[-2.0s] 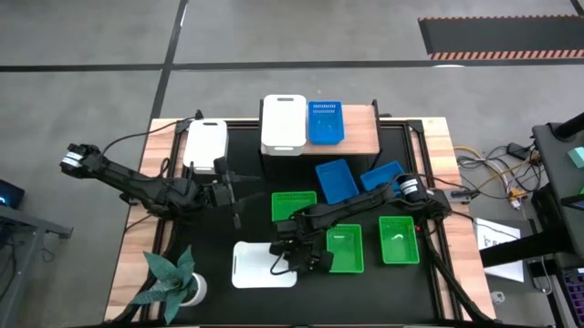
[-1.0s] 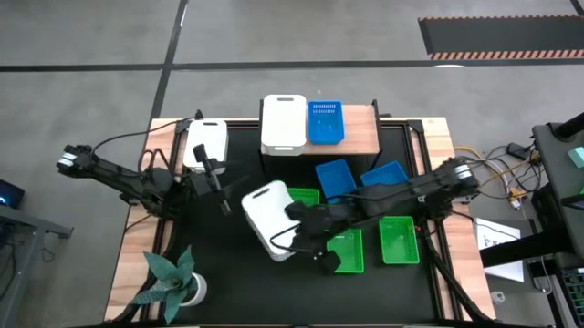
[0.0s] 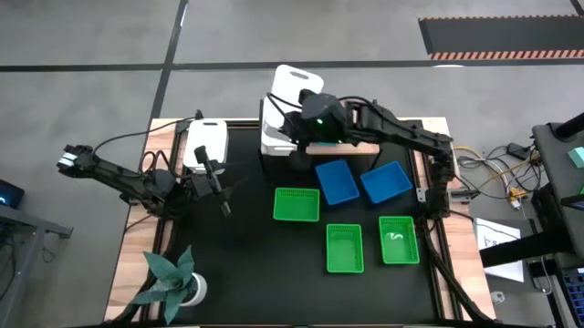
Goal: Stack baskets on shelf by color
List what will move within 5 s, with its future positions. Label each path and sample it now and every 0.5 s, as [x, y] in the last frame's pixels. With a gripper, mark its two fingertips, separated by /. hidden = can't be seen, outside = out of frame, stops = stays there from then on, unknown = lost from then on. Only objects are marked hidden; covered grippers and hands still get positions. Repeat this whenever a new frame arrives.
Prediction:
white plastic basket: [293, 98] [288, 104] [284, 109] [284, 112] [284, 116] stops
left gripper: [245, 162]/[249, 177] [245, 162]/[249, 177] [245, 162]/[249, 177] [245, 162]/[249, 177] [245, 162]/[249, 177] [245, 162]/[249, 177] [245, 162]/[249, 177] [245, 163]/[250, 178] [247, 165]/[252, 180] [250, 167]/[255, 182] [258, 171]/[263, 186]
right gripper: [286, 127]/[288, 125] [283, 129]/[286, 127] [281, 132]/[283, 130] [280, 135]/[285, 131] [280, 138]/[287, 131] [280, 141]/[289, 132] [302, 147]/[312, 136] [309, 181]/[316, 169] [322, 201]/[328, 188] [328, 211]/[333, 198] [327, 216]/[329, 202]

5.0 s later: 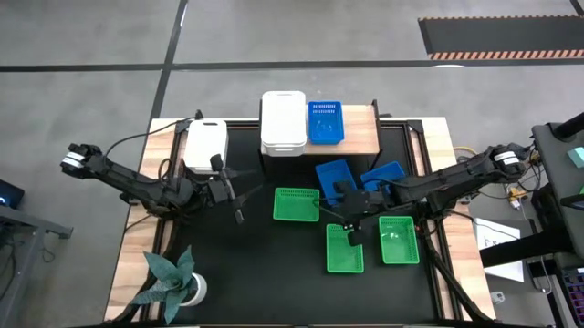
green plastic basket: [297, 204] [297, 204] [297, 203] [297, 199] [299, 195] [312, 180] [342, 141] [365, 114] [360, 119] [358, 123] [358, 123]
right gripper: [327, 216]/[329, 202] [308, 218]/[314, 206] [306, 212]/[313, 203] [307, 209]/[311, 204] [309, 208]/[312, 205] [322, 197]/[325, 195] [345, 162]/[349, 160] [358, 134]/[361, 133] [355, 137]/[359, 136] stops

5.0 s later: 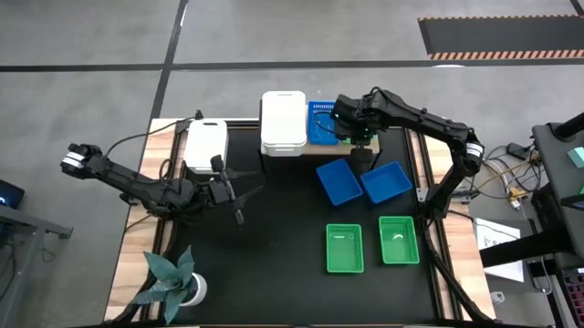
left gripper: [259, 172]/[263, 186] [259, 172]/[263, 186] [259, 172]/[263, 186] [259, 172]/[263, 186] [259, 172]/[263, 186] [259, 172]/[263, 186] [259, 172]/[263, 186] [246, 182]/[251, 193] [220, 172]/[228, 183] [211, 164]/[220, 176] [207, 162]/[214, 172]
right gripper: [352, 139]/[356, 138] [356, 139]/[360, 138] [356, 139]/[360, 138] [355, 142]/[362, 137] [353, 143]/[364, 135] [354, 142]/[365, 134] [359, 160]/[369, 149] [361, 184]/[366, 170] [359, 189]/[363, 175] stops

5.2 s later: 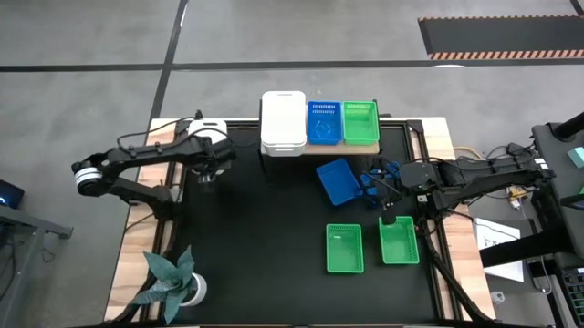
white plastic basket: [205, 146] [204, 148] [207, 132] [210, 116] [248, 103] [275, 97] [278, 100] [282, 103] stops
left gripper: [206, 162]/[213, 171] [208, 166]/[210, 169] [213, 153]/[215, 157] [217, 141]/[219, 145] [254, 130]/[255, 134] [278, 125]/[280, 128] [282, 128]/[283, 131] stops

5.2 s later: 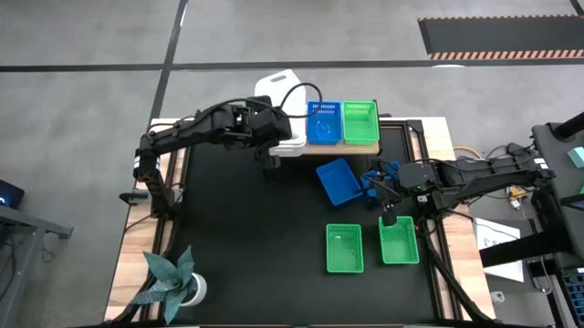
left gripper: [281, 128]/[286, 135] [279, 127]/[285, 136] [274, 127]/[283, 139] [266, 131]/[273, 144] [263, 133]/[268, 146] [255, 135]/[260, 149] [253, 137]/[258, 152] [256, 139]/[260, 150] [260, 140]/[263, 147] [263, 146]/[265, 151] [266, 158]/[267, 165]
right gripper: [358, 192]/[360, 178] [358, 192]/[360, 178] [356, 192]/[359, 178] [349, 191]/[352, 179] [339, 179]/[340, 175] [325, 141]/[326, 138] [310, 118]/[311, 116] [306, 115]/[307, 112] [305, 114]/[306, 112] [310, 121]/[311, 118] [324, 138]/[325, 135]

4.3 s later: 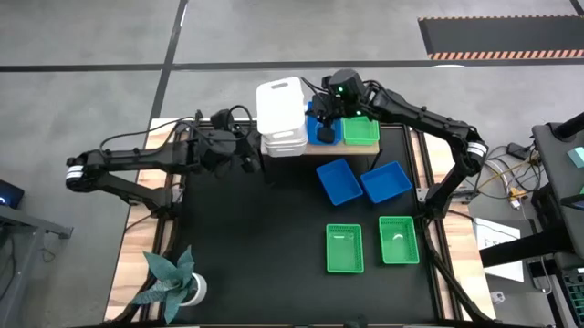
left gripper: [262, 141]/[264, 146] [265, 153]/[266, 160] [267, 166]/[269, 174] [272, 164]/[273, 171] [277, 153]/[279, 157] [280, 169]/[281, 173] [278, 183]/[278, 190] [275, 191]/[274, 201] stops
right gripper: [304, 114]/[305, 111] [318, 131]/[319, 128] [333, 148]/[334, 145] [339, 166]/[340, 164] [341, 186]/[342, 183] [341, 192]/[342, 189] [340, 196]/[342, 190] [339, 201]/[345, 191] [338, 202]/[346, 192] [340, 200]/[345, 195] [343, 200]/[346, 197]

